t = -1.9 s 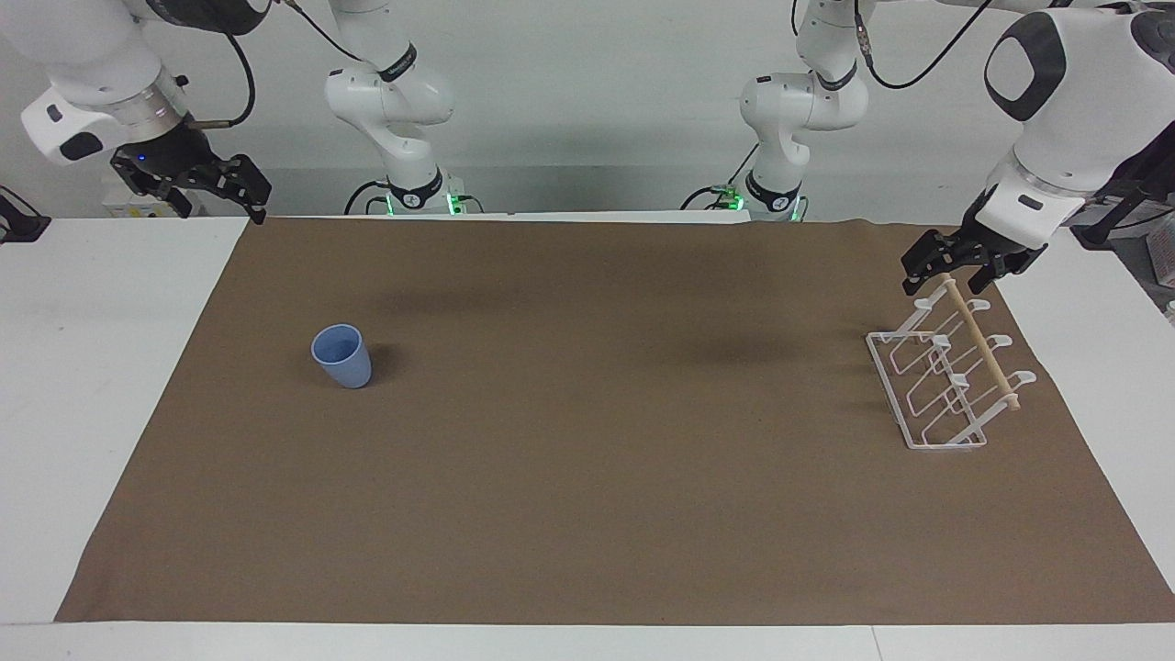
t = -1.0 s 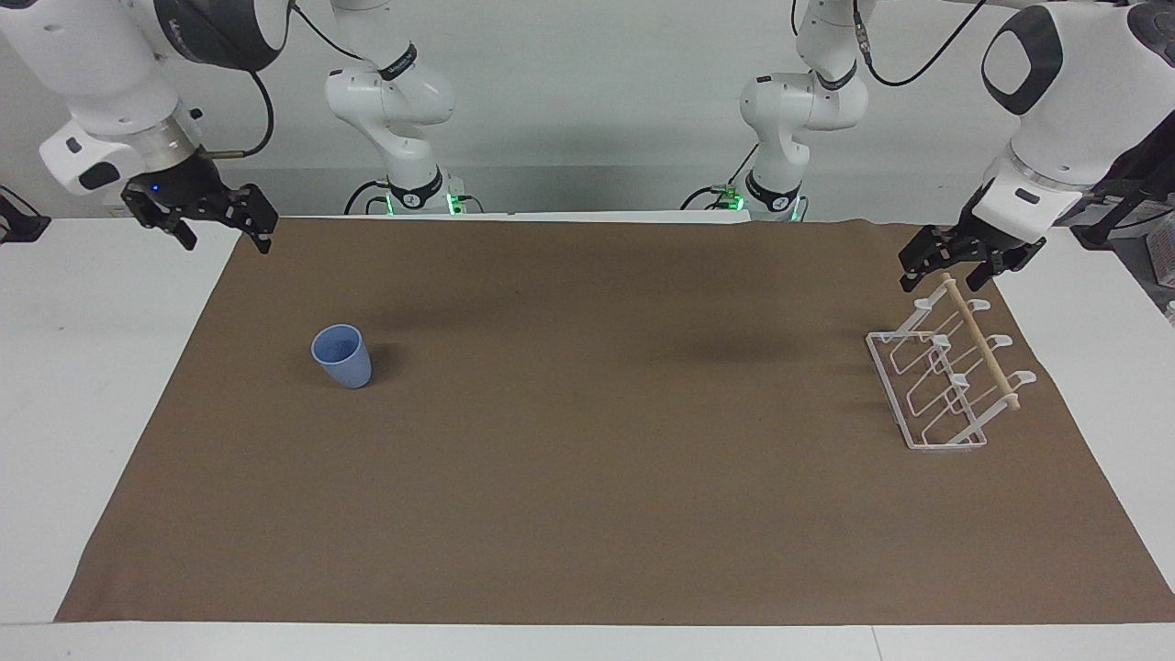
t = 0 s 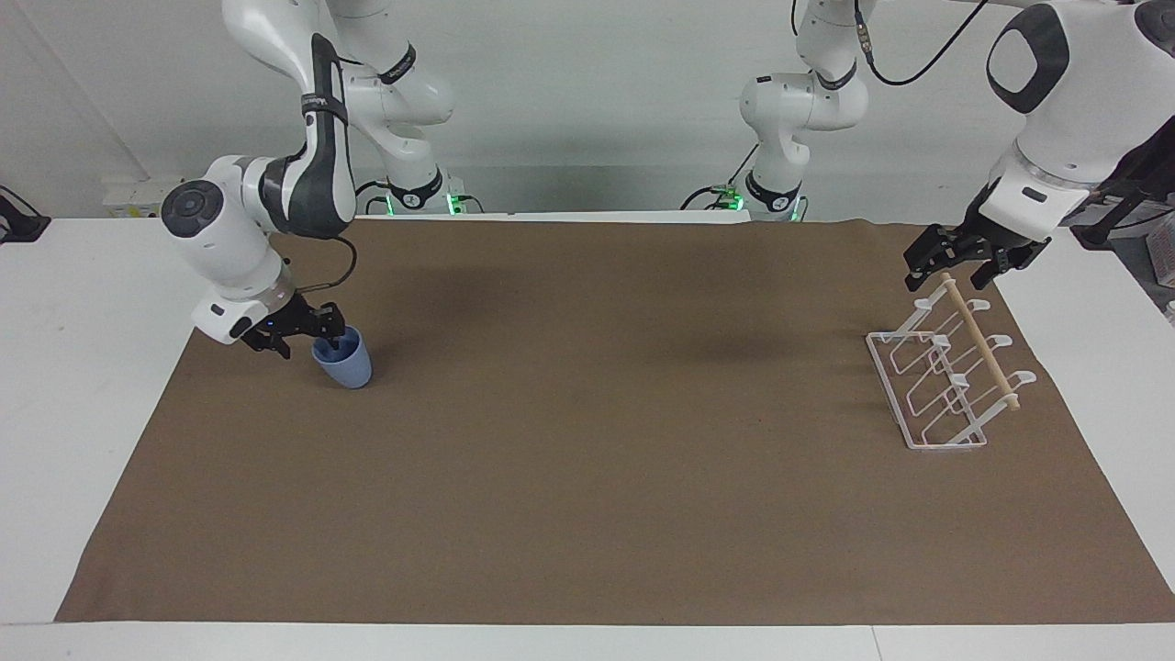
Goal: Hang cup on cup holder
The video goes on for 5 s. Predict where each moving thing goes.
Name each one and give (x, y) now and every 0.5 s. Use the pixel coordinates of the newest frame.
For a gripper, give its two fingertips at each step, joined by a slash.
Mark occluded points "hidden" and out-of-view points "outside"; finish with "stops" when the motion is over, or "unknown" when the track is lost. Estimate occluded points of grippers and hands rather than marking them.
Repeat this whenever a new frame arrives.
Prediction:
blue cup: (341, 356) (341, 356) (345, 349) (383, 286) (522, 270) (576, 278) (624, 283) (653, 279) stops
robot's left gripper: (915, 284)/(976, 282) (916, 284)/(977, 282) (916, 284)/(977, 282) (916, 284)/(977, 282) (910, 278)/(969, 274) (821, 292)/(847, 266) (702, 290)/(707, 251) (672, 299)/(672, 256) (658, 314)/(657, 269) (642, 311)/(641, 275) (639, 310)/(638, 273)
robot's right gripper: (288, 352)/(334, 344) (310, 361)/(332, 357) (323, 354)/(325, 354) (362, 292)/(364, 291) (498, 276)/(500, 276) (551, 284)/(552, 284) (614, 278)/(615, 278) (640, 277)/(641, 277) (635, 279)/(637, 279) (633, 279)/(634, 279) (609, 280)/(623, 281)

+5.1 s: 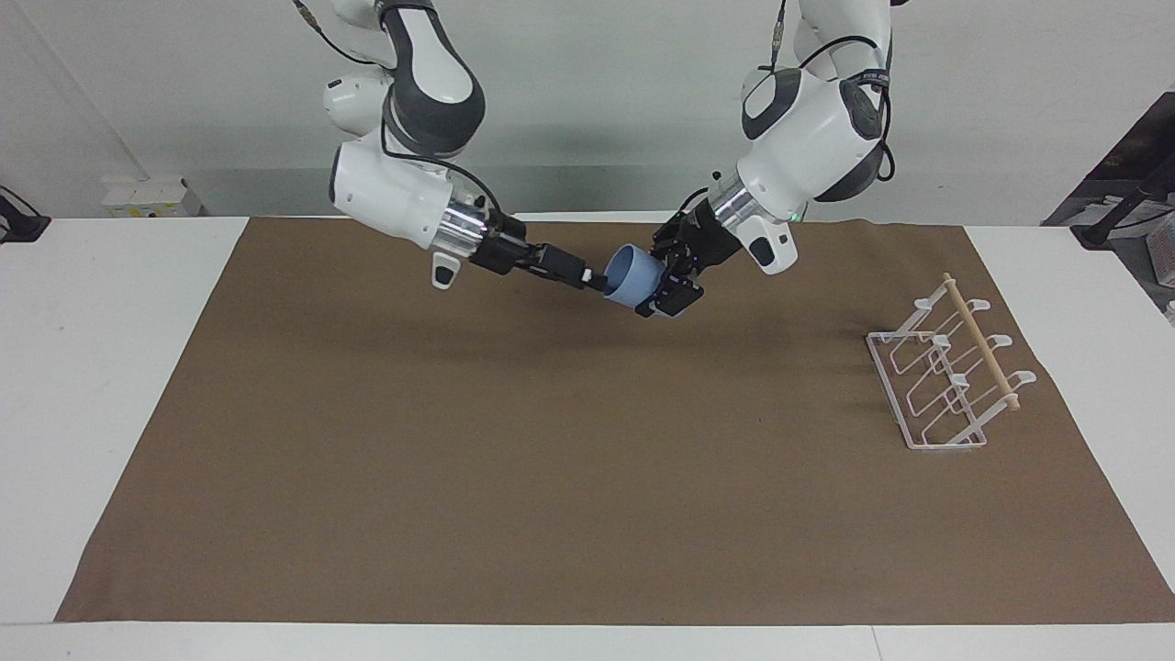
blue cup: (644, 281) (776, 323) (932, 333) (1017, 359) (1001, 358) (986, 360) (978, 374) (944, 396) stops
robot's left gripper: (644, 313)/(642, 276) (771, 351)/(767, 313) (938, 359)/(929, 317) (1028, 389)/(1014, 345) (1014, 387)/(1000, 343) (999, 387)/(986, 344) (983, 402)/(972, 360) (991, 407)/(978, 354) (1023, 368)/(1022, 306) (947, 337)/(972, 286) (935, 289)/(976, 257)
robot's right gripper: (581, 282)/(601, 284) (391, 304)/(429, 304) (253, 255)/(313, 265) (191, 202)/(258, 211) (202, 204)/(272, 212) stops

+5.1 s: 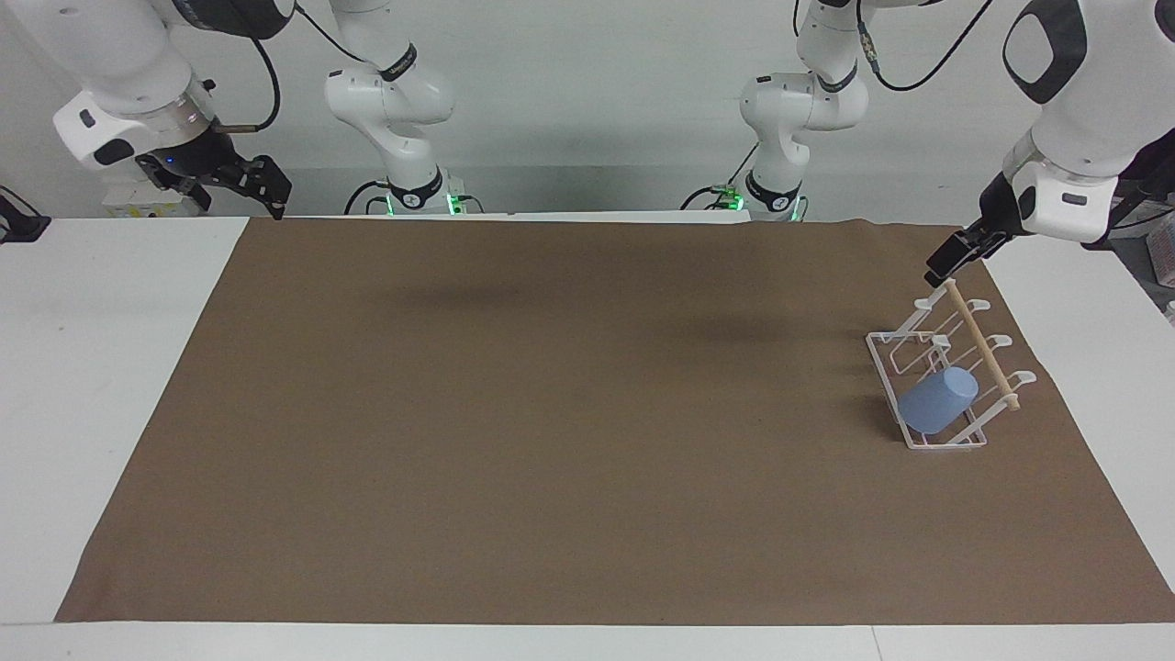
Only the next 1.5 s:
robot's left gripper: (936, 279)/(983, 252) (917, 242)/(982, 237) (911, 249)/(972, 243) (908, 251)/(969, 245)

